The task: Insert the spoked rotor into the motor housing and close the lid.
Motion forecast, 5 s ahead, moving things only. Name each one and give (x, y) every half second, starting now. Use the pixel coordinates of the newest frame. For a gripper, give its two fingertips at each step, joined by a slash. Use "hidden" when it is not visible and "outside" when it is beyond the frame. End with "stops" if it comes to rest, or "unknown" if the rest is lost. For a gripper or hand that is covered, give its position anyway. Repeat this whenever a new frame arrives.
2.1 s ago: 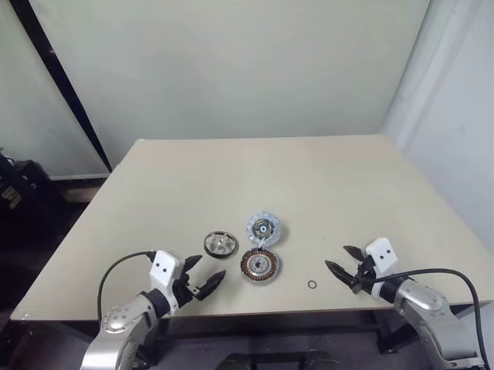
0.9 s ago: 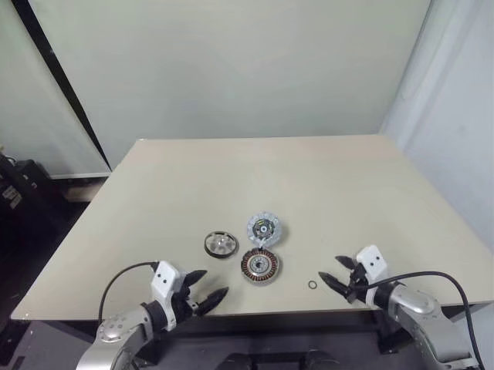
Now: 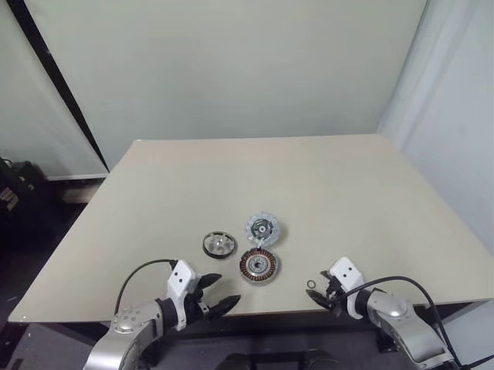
small black ring: (311, 284) (308, 278) (286, 257) (258, 262) (255, 264) stops
left gripper: (222, 275)/(241, 295) (220, 274)/(239, 294) (216, 269)/(235, 288) (215, 265)/(235, 283) (211, 267)/(232, 286) stops
right gripper: (305, 290)/(320, 272) (304, 280)/(310, 273) (282, 259)/(288, 252) (256, 263)/(261, 257) (253, 265)/(258, 260) (252, 265)/(257, 260) (252, 265)/(257, 260) (252, 266)/(256, 260) (249, 267)/(256, 258) (245, 268)/(255, 255) (244, 269)/(254, 254)

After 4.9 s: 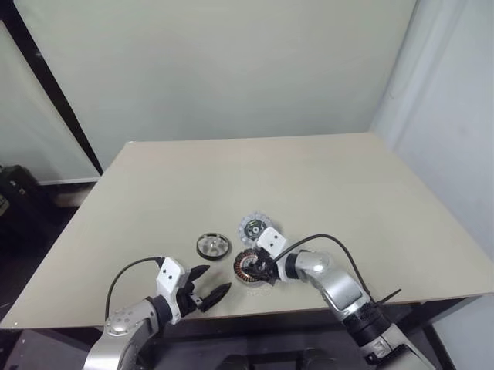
spoked metal rotor: (212, 246) (212, 246) (211, 247) (211, 247) (211, 247) (211, 246) (203, 247) (227, 250) (249, 254) (252, 261) (252, 264)
left gripper: (210, 266)/(232, 283) (211, 265)/(232, 282) (211, 265)/(232, 281) (209, 263)/(231, 276) (196, 263)/(216, 260) (205, 255)/(212, 250) (199, 254)/(203, 248) (222, 257)/(225, 251) (242, 261)/(245, 254) (244, 269)/(247, 262) (239, 258)/(247, 249)
right gripper: (242, 269)/(254, 253) (248, 269)/(254, 259) (250, 266)/(253, 261) (246, 255)/(249, 250) (258, 266)/(272, 243) (264, 271)/(281, 246) (270, 274)/(288, 249) (272, 275)/(291, 252) (274, 275)/(293, 254) stops

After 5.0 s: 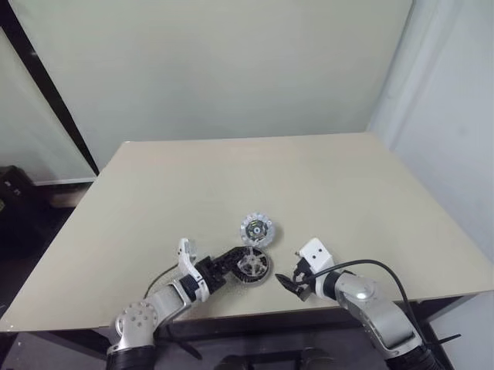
left gripper: (239, 258)/(247, 249) (215, 245)/(231, 244) (191, 232)/(215, 238) (193, 238)/(217, 247) (194, 243)/(218, 252) (192, 247)/(216, 255) (191, 250)/(215, 258) (191, 248)/(215, 256) (192, 248)/(216, 256) (193, 248)/(216, 257) (196, 254)/(217, 261)
right gripper: (275, 274)/(295, 254) (268, 262)/(279, 250) (261, 250)/(264, 247) (250, 254)/(254, 251) (249, 262)/(252, 258) (247, 264)/(250, 261) (244, 244)/(247, 240) (244, 268)/(247, 264) (249, 261)/(252, 256) (253, 264)/(256, 260) (258, 269)/(269, 248)

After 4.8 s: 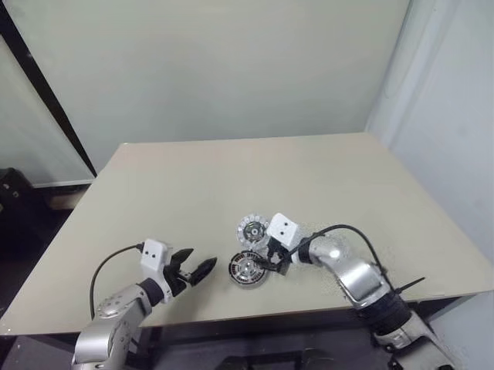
spoked metal rotor: (247, 267) (247, 267) (247, 267) (247, 270) (245, 275) (243, 276) (240, 277) stops
motor housing with copper coils: (248, 270) (248, 270) (248, 270) (248, 273) (245, 277) (243, 279) (241, 279) stops
round grey motor lid: (254, 231) (254, 231) (254, 231) (266, 238) (270, 244) (270, 247) (270, 249) (269, 252) (269, 253) (269, 254) (253, 260)
left gripper: (194, 249)/(217, 257) (200, 262)/(218, 265) (207, 269)/(211, 269) (211, 276)/(215, 276) (213, 279)/(216, 280) (207, 281)/(210, 283) (204, 284)/(207, 285) (205, 285)/(208, 287) (203, 286)/(206, 288) stops
right gripper: (253, 261)/(267, 243) (266, 281)/(271, 255) (259, 283)/(266, 259) (255, 288)/(262, 261) (250, 292)/(257, 264) (247, 293)/(253, 265) (243, 293)/(249, 266) (238, 294)/(244, 267) (239, 284)/(245, 266) (272, 251)/(275, 241) (266, 253)/(274, 237)

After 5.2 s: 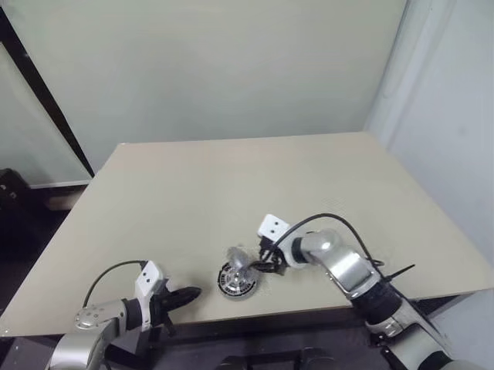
round grey motor lid: (242, 264) (237, 277) stops
left gripper: (198, 289)/(201, 291) (199, 291)/(202, 293) (198, 293)/(201, 294) (198, 292)/(201, 294) (198, 294)/(201, 295) (197, 292)/(200, 294) (198, 291)/(201, 292) (198, 290)/(201, 291) (207, 282)/(210, 284) (218, 273)/(222, 274) (222, 278)/(225, 280)
right gripper: (249, 266)/(260, 245) (237, 275)/(245, 257) (237, 275)/(244, 248) (235, 282)/(241, 257) (234, 289)/(239, 262) (232, 289)/(237, 262) (228, 288)/(236, 262) (228, 288)/(238, 261) (228, 288)/(236, 262) stops

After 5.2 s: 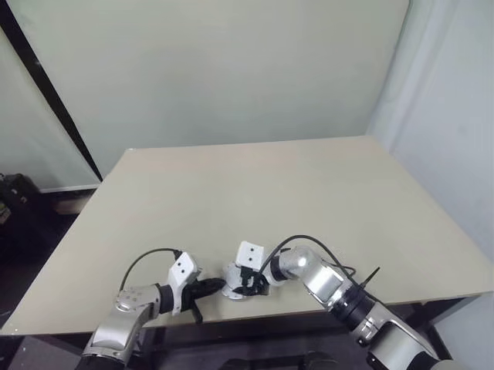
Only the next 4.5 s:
round grey motor lid: (240, 280) (242, 279) (245, 278) (243, 278) (242, 278) (242, 278) (242, 279) (239, 278) (236, 277) (231, 275)
left gripper: (223, 281)/(226, 282) (226, 279)/(229, 281) (229, 279)/(232, 281) (228, 280)/(231, 281) (228, 280)/(231, 282) (228, 280)/(231, 282) (227, 281)/(230, 282) (224, 282)/(227, 283) (218, 275)/(224, 280) (209, 265)/(214, 267)
right gripper: (232, 291)/(239, 267) (234, 288)/(242, 266) (236, 287)/(244, 262) (234, 287)/(243, 261) (244, 278)/(250, 266) (252, 270)/(258, 273) (245, 272)/(255, 277) (244, 269)/(255, 278) (248, 270)/(253, 275) (244, 268)/(250, 275)

